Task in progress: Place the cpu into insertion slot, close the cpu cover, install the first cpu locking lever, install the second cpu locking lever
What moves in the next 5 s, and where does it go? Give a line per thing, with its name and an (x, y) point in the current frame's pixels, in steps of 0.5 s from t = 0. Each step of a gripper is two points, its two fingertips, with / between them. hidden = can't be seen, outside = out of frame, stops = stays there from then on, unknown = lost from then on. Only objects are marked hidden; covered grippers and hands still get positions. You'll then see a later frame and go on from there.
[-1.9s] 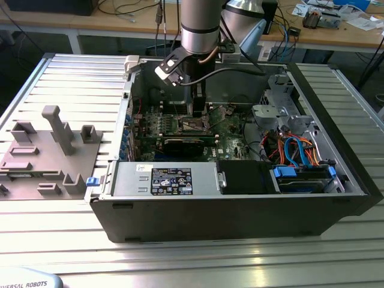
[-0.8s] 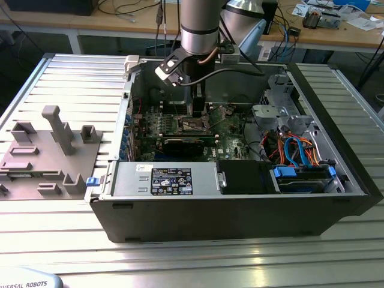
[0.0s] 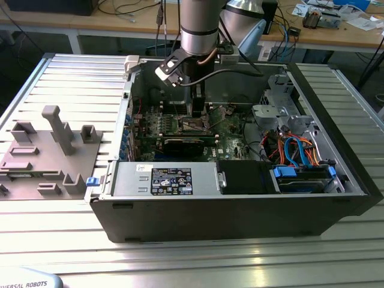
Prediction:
silver square CPU: (196, 113) (196, 114) (195, 115) (194, 116) (194, 117) (194, 118) (194, 119) stops
gripper: (196, 116)/(195, 105) (196, 117)/(195, 106) (196, 118)/(195, 107) (195, 120)/(194, 109) (194, 121)/(193, 110) (194, 122)/(193, 111) (193, 123)/(192, 112) (193, 124)/(192, 113) stops

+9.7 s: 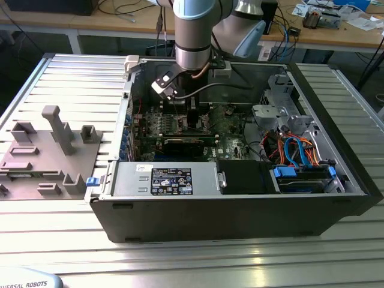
gripper: (191, 128)/(191, 116) (192, 127)/(191, 116) (191, 123)/(191, 118) (192, 120)/(192, 120) (196, 120)/(196, 119) (196, 114)/(196, 114) (197, 110)/(197, 110) (198, 105)/(198, 105) stops

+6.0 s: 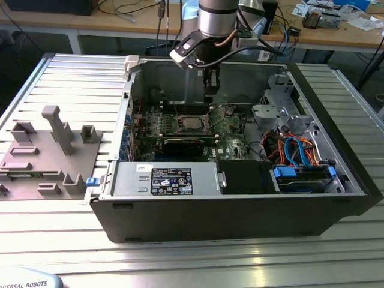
gripper: (207, 102)/(207, 102) (215, 103)/(215, 103) (220, 104)/(220, 103) (225, 105)/(225, 105) (231, 108)/(231, 108) (230, 111)/(230, 111) (227, 112)/(227, 112) (224, 112)/(224, 112) stops

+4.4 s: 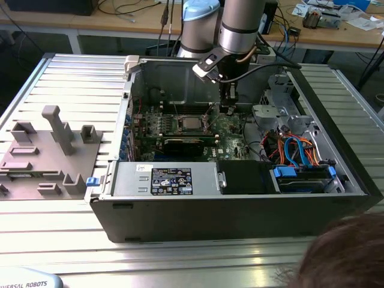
metal CPU cover frame: (211, 115) (211, 115) (210, 115) (209, 114) (209, 114) (208, 114) (207, 114) (205, 114) (200, 115) (192, 122) (192, 122)
gripper: (223, 112)/(223, 112) (222, 112)/(222, 112) (221, 112)/(221, 112) (220, 112)/(220, 112) (218, 112)/(218, 112) (216, 112)/(216, 112) (214, 112)/(214, 112) (212, 112)/(212, 112) (211, 112)/(211, 112) stops

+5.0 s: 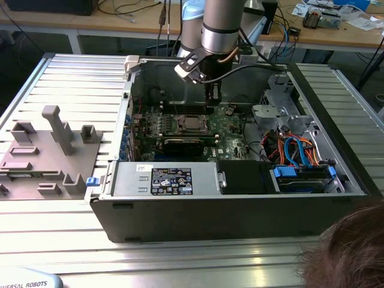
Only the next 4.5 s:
gripper: (208, 112)/(208, 112) (200, 113)/(200, 112) (196, 112)/(196, 112) (195, 113)/(195, 113) (194, 113)/(194, 113) stops

